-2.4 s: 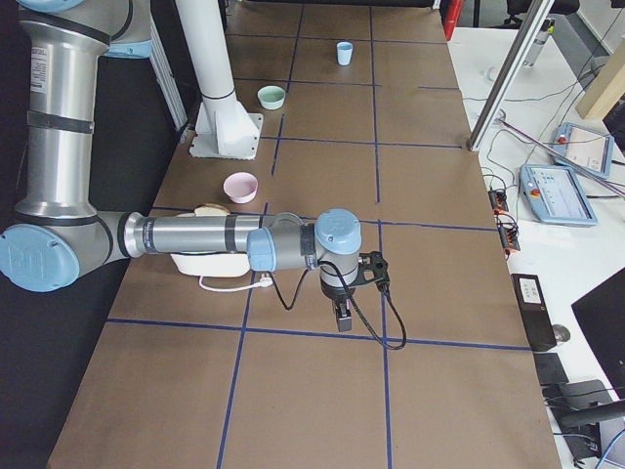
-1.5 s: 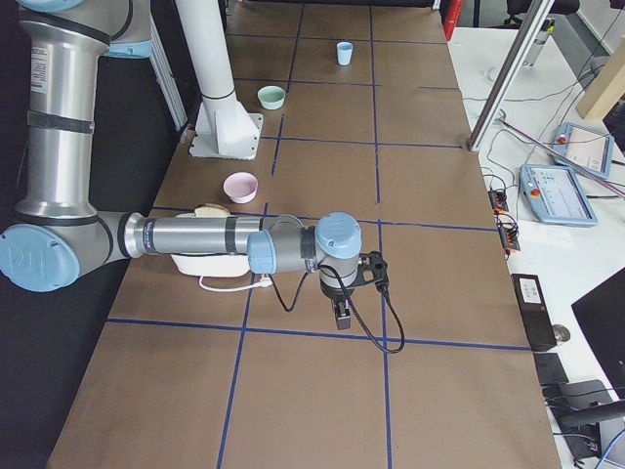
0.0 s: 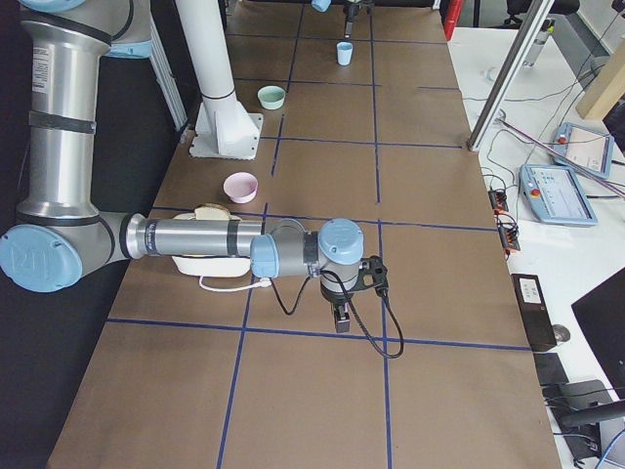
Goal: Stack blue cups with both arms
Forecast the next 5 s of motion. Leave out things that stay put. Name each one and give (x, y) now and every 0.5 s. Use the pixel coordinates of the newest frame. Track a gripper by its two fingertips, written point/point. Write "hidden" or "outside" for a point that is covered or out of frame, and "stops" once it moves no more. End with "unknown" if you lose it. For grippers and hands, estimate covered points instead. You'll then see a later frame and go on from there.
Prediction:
light blue cup: (344, 53) (347, 55) (351, 57) (346, 79) (338, 108) (332, 130) stops
left gripper: (343, 332)/(342, 326) (343, 330)/(343, 325) (344, 329)/(344, 323) (345, 325)/(344, 320) (347, 321)/(345, 316) (348, 316)/(346, 311) (350, 307)/(348, 303) (351, 299)/(349, 294) (338, 287)/(336, 281) (319, 275)/(318, 268) (314, 274)/(313, 266)
right gripper: (348, 38)/(348, 35) (350, 44)/(350, 41) (352, 49)/(352, 47) (346, 73)/(346, 69) (338, 101)/(338, 98) (333, 122)/(333, 118) (336, 118)/(336, 114) (340, 114)/(340, 110) (343, 109)/(343, 104) (347, 103)/(346, 98) (345, 101)/(345, 96)

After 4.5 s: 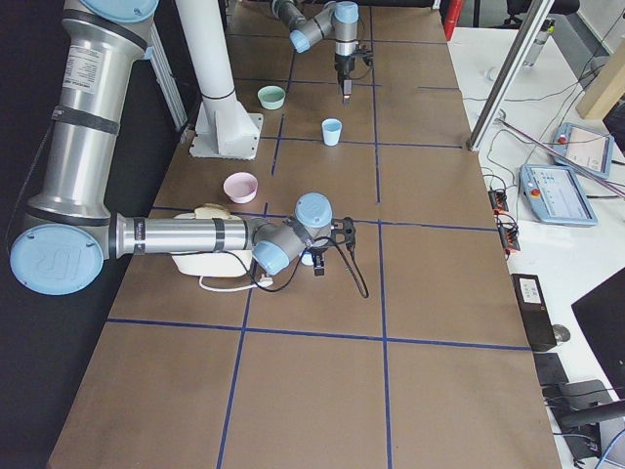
light blue cup: (310, 251) (310, 251) (319, 217) (330, 179) (334, 153) (333, 133) (333, 117) (332, 124) stops
left gripper: (319, 276)/(318, 268) (314, 274)/(313, 266) (322, 231)/(322, 225) (332, 183)/(332, 178) (334, 154)/(334, 149) (330, 135)/(332, 131) (327, 119)/(330, 115) (325, 123)/(330, 119) (332, 152)/(336, 147) (348, 212)/(351, 207) (365, 272)/(366, 267)
right gripper: (347, 103)/(346, 98) (345, 101)/(345, 96) (347, 93)/(346, 88) (349, 83)/(348, 79) (352, 76)/(351, 71) (355, 69)/(354, 64) (357, 63)/(356, 58) (357, 63)/(356, 58) (357, 63)/(356, 58) outside outside

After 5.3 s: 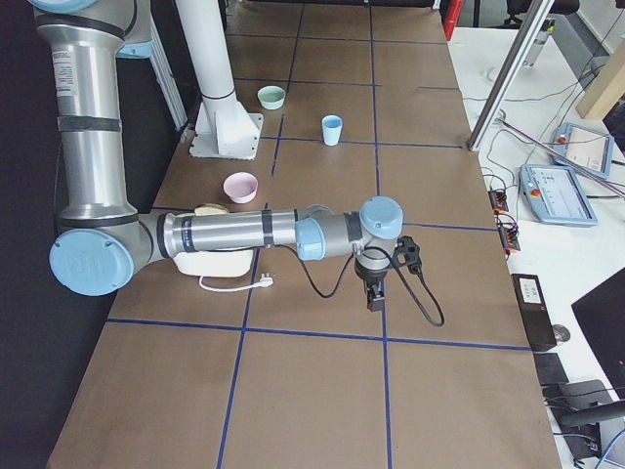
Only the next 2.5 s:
left gripper: (376, 311)/(375, 305) (376, 329)/(375, 323) (376, 342)/(375, 335) stops

